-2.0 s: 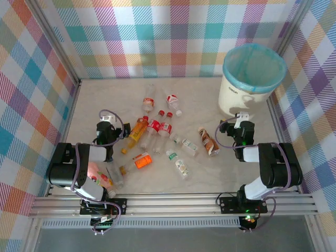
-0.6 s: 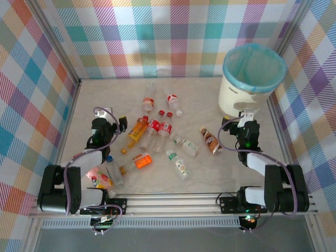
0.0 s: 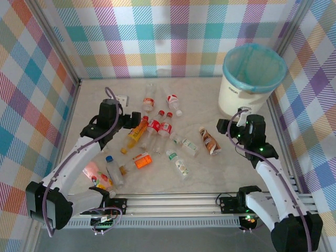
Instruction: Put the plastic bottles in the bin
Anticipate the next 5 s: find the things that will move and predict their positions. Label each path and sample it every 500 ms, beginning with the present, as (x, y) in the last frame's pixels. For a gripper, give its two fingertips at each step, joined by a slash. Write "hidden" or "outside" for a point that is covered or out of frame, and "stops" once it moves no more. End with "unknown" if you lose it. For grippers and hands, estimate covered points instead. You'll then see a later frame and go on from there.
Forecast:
yellow-labelled orange drink bottle: (136, 133) (136, 133) (136, 133) (135, 132) (138, 117) (142, 98) (158, 98) (168, 99) (173, 97) (190, 76) (230, 49)
robot's left gripper: (119, 112)/(137, 114) (122, 137)/(138, 136) (121, 139)/(136, 139) (124, 139)/(135, 140) (118, 132)/(129, 133) (131, 107)/(142, 111) (152, 107)/(160, 113) (161, 107)/(168, 114) (164, 104)/(172, 112) (160, 97)/(172, 108) (152, 92)/(166, 102)
robot's right gripper: (220, 121)/(233, 123) (202, 126)/(213, 126) (200, 120)/(212, 119) (199, 117)/(211, 116) (199, 106)/(211, 105) (186, 94)/(196, 92) (169, 97)/(179, 92) (171, 92)/(180, 86) (172, 92)/(181, 87) (183, 76)/(194, 70) (228, 42)/(244, 37)

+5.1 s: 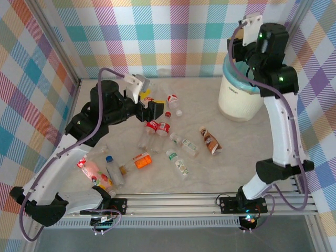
yellow-labelled orange drink bottle: (239, 43) (244, 54) (243, 60) hidden hidden hidden hidden hidden hidden hidden hidden
clear cola bottle with red cap: (149, 130) (149, 130) (149, 130) (149, 130) (149, 130) (149, 130) (149, 130) (149, 130) (150, 130) (148, 126) (148, 110)
robot's left gripper: (151, 92)/(165, 102) (147, 94)/(161, 103) (148, 96)/(163, 104) (148, 98)/(164, 105) (151, 99)/(166, 105) (143, 116)/(159, 119) (129, 148)/(144, 150) (136, 138)/(149, 138) (141, 139)/(152, 139) (141, 138)/(151, 139) (140, 120)/(148, 122)
robot's right gripper: (232, 39)/(249, 34) (239, 51)/(253, 48) (236, 56)/(253, 55) (236, 54)/(253, 53) (207, 55)/(225, 52) (181, 99)/(194, 95) (177, 119)/(189, 115) (176, 119)/(188, 115) (176, 119)/(188, 115) (176, 119)/(189, 115) (170, 101)/(183, 98)

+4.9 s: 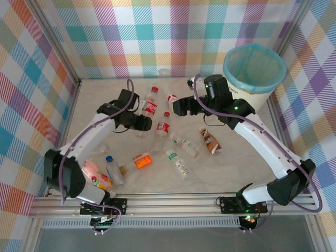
clear cola bottle with red cap: (148, 112) (150, 101) (156, 110) (166, 104) (201, 64) (228, 44) (241, 43) (239, 58) (240, 62) hidden hidden
robot's left gripper: (140, 124)/(149, 125) (143, 113)/(150, 119) (150, 122)/(156, 128) (149, 119)/(158, 129) (146, 102)/(159, 114) (146, 101)/(159, 113) (149, 101)/(161, 112) (150, 103)/(162, 114) (151, 104)/(163, 114) stops
robot's right gripper: (173, 106)/(186, 102) (161, 88)/(171, 86) (158, 87)/(165, 86) (162, 84)/(166, 83) (208, 34)/(214, 33) (238, 18)/(245, 17) (251, 16)/(259, 16) (242, 37)/(249, 37) (241, 39)/(257, 41) (237, 45)/(260, 46) (253, 51)/(276, 53)

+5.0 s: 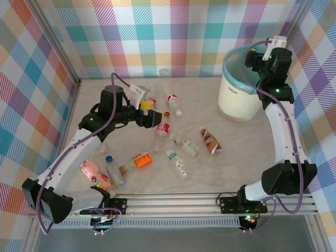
clear cola bottle with red cap: (161, 133) (161, 133) (161, 133) (161, 133) (161, 127) (160, 117) (160, 107) (161, 110) (162, 117) (182, 101) (216, 70)
robot's left gripper: (152, 106)/(164, 114) (152, 116)/(165, 123) (139, 136)/(154, 138) (149, 137)/(162, 139) (153, 140)/(164, 142) (154, 137)/(163, 139) (156, 115)/(163, 119) (156, 117)/(162, 125) (160, 124)/(163, 133) (157, 115)/(166, 132) (169, 75)/(184, 86)
robot's right gripper: (254, 51)/(277, 53) (265, 62)/(291, 66) (215, 99)/(234, 96) (186, 120)/(203, 116) (184, 120)/(201, 116) (182, 118)/(200, 113) (177, 105)/(195, 99) (170, 103)/(180, 95) (169, 96)/(172, 91) (173, 87)/(177, 84) (215, 40)/(222, 39)

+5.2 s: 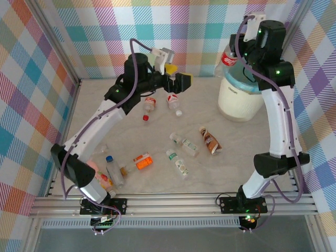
clear cola bottle with red cap: (229, 58) (245, 49) (261, 39) (259, 57) (256, 75) hidden hidden hidden hidden hidden hidden
white bin with blue liner: (251, 81) (256, 80) (259, 80) (259, 80) (259, 80) (259, 80) (259, 80) (259, 80) (259, 80) (259, 80) (261, 84)
robot's left gripper: (178, 69)/(192, 77) (185, 73)/(199, 79) (185, 73)/(199, 79) (185, 75)/(199, 81) (185, 79)/(199, 85) (182, 83)/(197, 87) (178, 91)/(193, 95) (177, 92)/(192, 95) (177, 93)/(192, 96) (176, 95)/(191, 97) (176, 96)/(190, 98)
robot's right gripper: (235, 36)/(242, 35) (246, 24)/(253, 24) (269, 13)/(278, 13) (265, 30)/(272, 31) (252, 47)/(264, 48) (238, 52)/(252, 52) (222, 66)/(237, 65) (227, 73)/(241, 71) (231, 66)/(246, 65) (234, 73)/(246, 71) (233, 72)/(242, 71)

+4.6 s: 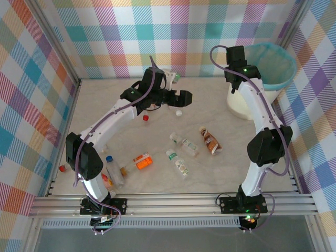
white bin with blue liner: (259, 80) (261, 85) (262, 89) (250, 89) (238, 88) (227, 85) stops
robot's left gripper: (176, 96)/(191, 98) (175, 96)/(190, 98) (174, 97)/(189, 98) (172, 97)/(187, 99) (154, 98)/(171, 98) (133, 108)/(151, 106) (97, 133)/(112, 120) (78, 153)/(80, 133) (81, 158)/(80, 139) (79, 160)/(77, 142) (80, 164)/(77, 145)
robot's right gripper: (233, 74)/(245, 72) (232, 72)/(240, 70) (230, 75)/(235, 74) (227, 76)/(229, 75) (205, 75)/(206, 75) (191, 75)/(203, 73) (194, 69)/(208, 66) (170, 89)/(182, 86) (165, 94)/(176, 90) (165, 96)/(176, 93) (164, 97)/(175, 94)

